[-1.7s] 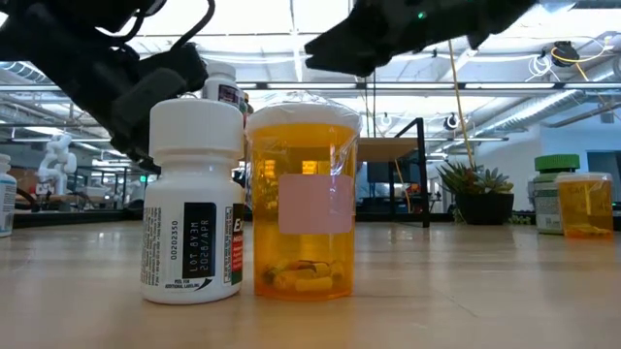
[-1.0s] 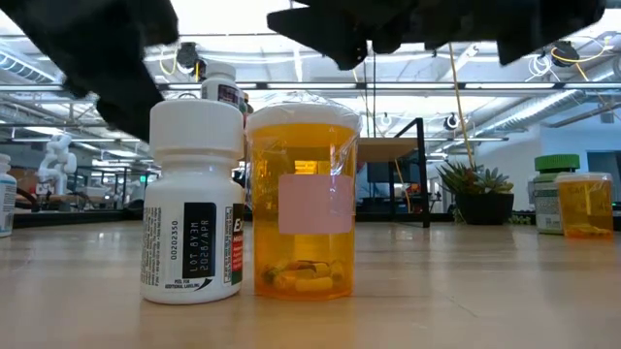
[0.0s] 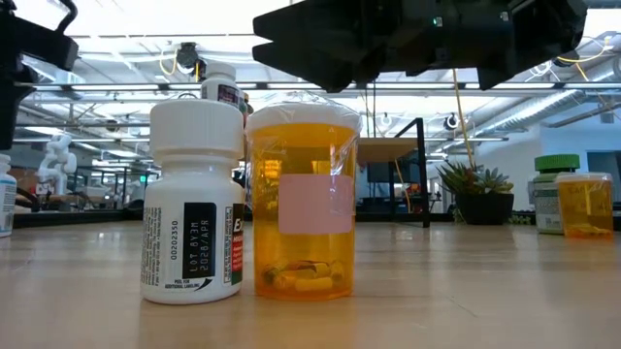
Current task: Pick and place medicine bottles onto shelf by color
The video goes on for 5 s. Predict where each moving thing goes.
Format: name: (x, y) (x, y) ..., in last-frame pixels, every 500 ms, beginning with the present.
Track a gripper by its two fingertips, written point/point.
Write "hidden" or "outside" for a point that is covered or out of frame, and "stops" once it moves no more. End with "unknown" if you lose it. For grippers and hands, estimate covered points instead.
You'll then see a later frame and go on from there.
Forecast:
white bottle with blue label: (3, 196) (3, 196) (3, 196) (5, 194) (15, 185) (58, 159) (150, 109) (205, 89) (249, 77) (262, 68) (268, 59)
robot's left gripper: (4, 149)/outside (17, 152)/outside (19, 156)/outside (3, 171)/outside outside (69, 136)/(56, 132) (164, 111)/(146, 100) (200, 93)/(185, 81) (211, 87)/(201, 72) (278, 57)/(287, 44) (286, 53)/(295, 29)
robot's right gripper: (253, 28)/(253, 55) (253, 24)/(253, 53) (253, 24)/(253, 53) (253, 23)/(253, 54) (253, 23)/(253, 54) (213, 74)/(226, 102) (185, 69)/(204, 103) (190, 113)/(208, 136) (236, 80)/(240, 96) outside/(268, 18) outside/(267, 19)

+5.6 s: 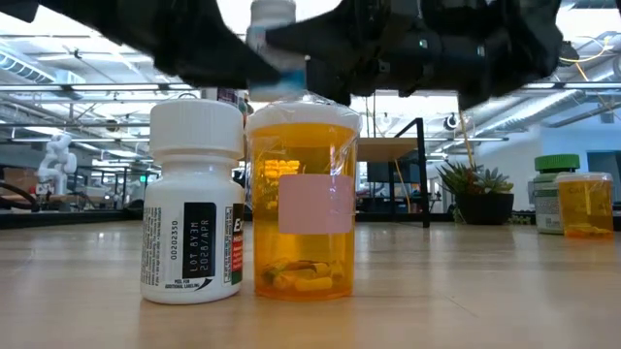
white bottle with blue label: (275, 48) (274, 76) (273, 95) (268, 75) (278, 73) hidden hidden hidden hidden hidden hidden
robot's left gripper: (277, 84)/(279, 77) (275, 128)/(276, 125) (273, 132)/(273, 130) (262, 111)/(266, 103) (211, 108)/(217, 92) (202, 147)/(210, 130) (202, 148)/(208, 134) (201, 148)/(208, 134) (194, 137)/(196, 117) (193, 112)/(182, 75) (222, 126)/(210, 101)
robot's right gripper: (265, 41)/(264, 70) (271, 65)/(269, 86) (270, 72)/(270, 85) (265, 53)/(266, 65) (276, 55)/(281, 61) (271, 94)/(276, 99) (270, 103)/(274, 108) (267, 101)/(274, 106) (278, 51)/(282, 60) (315, 8)/(316, 23) (470, 85)/(467, 85)

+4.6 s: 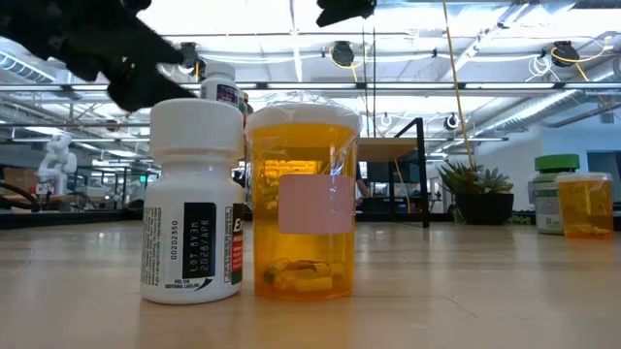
green caffeine bottle: (558, 194) (558, 194) (558, 194) (561, 194) (454, 154) (365, 142) (292, 133) (289, 134) (257, 73) (241, 40) (241, 40)
robot's left gripper: (200, 101)/(184, 62) (229, 124)/(216, 99) (235, 129)/(225, 111) (233, 136)/(223, 118) (243, 150)/(245, 141) (290, 143)/(295, 138) (290, 152)/(306, 150) (293, 154)/(301, 151) (270, 103)/(265, 84) (261, 69)/(245, 41) (261, 69)/(245, 40)
robot's right gripper: (321, 4)/(320, 23) (498, 90)/(494, 87) (544, 142)/(549, 140) (557, 176)/(562, 175) (451, 129)/(463, 143) (347, 111)/(362, 139) (292, 98)/(308, 128) (306, 104)/(313, 132) (320, 62)/(315, 86) outside/(280, 15) outside/(246, 20)

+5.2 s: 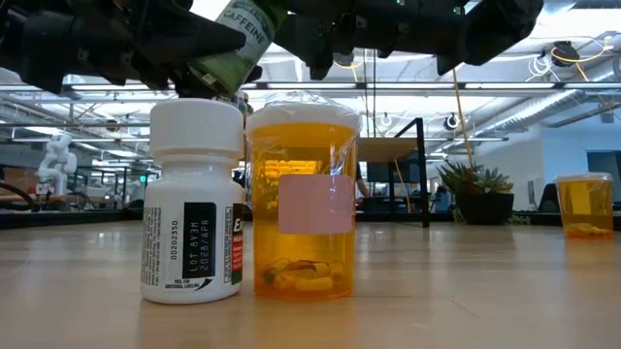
green caffeine bottle: (241, 41) (241, 56) (251, 69) (262, 82) (274, 95) (271, 108) stops
robot's left gripper: (262, 71)/(247, 43) (263, 91)/(246, 57) (241, 159)/(227, 145) (220, 193)/(212, 183) (228, 191)/(228, 183) (229, 191)/(228, 182) (228, 191)/(229, 182) (226, 193)/(225, 183) (220, 201)/(221, 190) (212, 206)/(213, 194) (216, 202)/(218, 192)
robot's right gripper: outside/(246, 19) (246, 5)/(247, 33) (263, 42)/(266, 63) (275, 49)/(282, 59) (266, 77)/(274, 86) (263, 90)/(271, 97) (263, 81)/(274, 91) (268, 81)/(277, 89) (274, 65)/(284, 68) (264, 85)/(271, 86) (256, 105)/(261, 107)

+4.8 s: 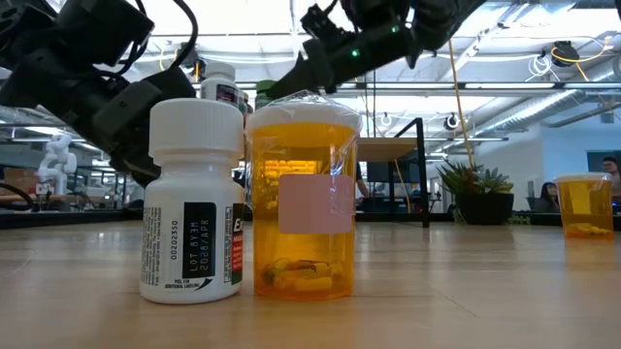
robot's left gripper: (214, 203)/(216, 192) (216, 202)/(218, 192) (216, 202)/(218, 192) (212, 205)/(214, 194) (184, 211)/(173, 193) (216, 146)/(203, 105) (352, 89)/(366, 41) (443, 62)/(485, 15) (428, 105)/(468, 75) (427, 106)/(468, 73) (435, 100)/(475, 61)
robot's right gripper: (267, 95)/(272, 98) (253, 112)/(258, 113) (261, 120)/(266, 120) (260, 103)/(264, 104) (273, 91)/(270, 95) (450, 39)/(414, 60) outside outside outside outside outside

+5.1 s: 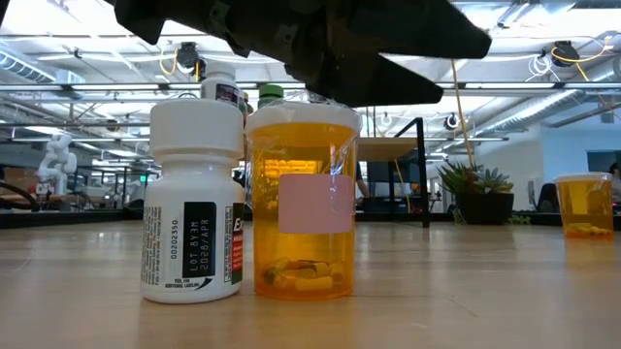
white medicine bottle: hidden (475, 61) (445, 61) (410, 67) (405, 77) hidden hidden hidden hidden (391, 9) (383, 27)
robot's left gripper: (440, 91)/(481, 46) (447, 64)/(494, 12) (417, 93)/(464, 64) (412, 101)/(455, 76) (427, 74)/(452, 40) outside outside outside outside (407, 83)/(448, 22) (402, 85)/(426, 60)
robot's right gripper: outside outside/(503, 43) (446, 2)/(449, 46) (419, 16)/(425, 62) outside/(416, 16) outside outside outside outside outside outside/(366, 3)

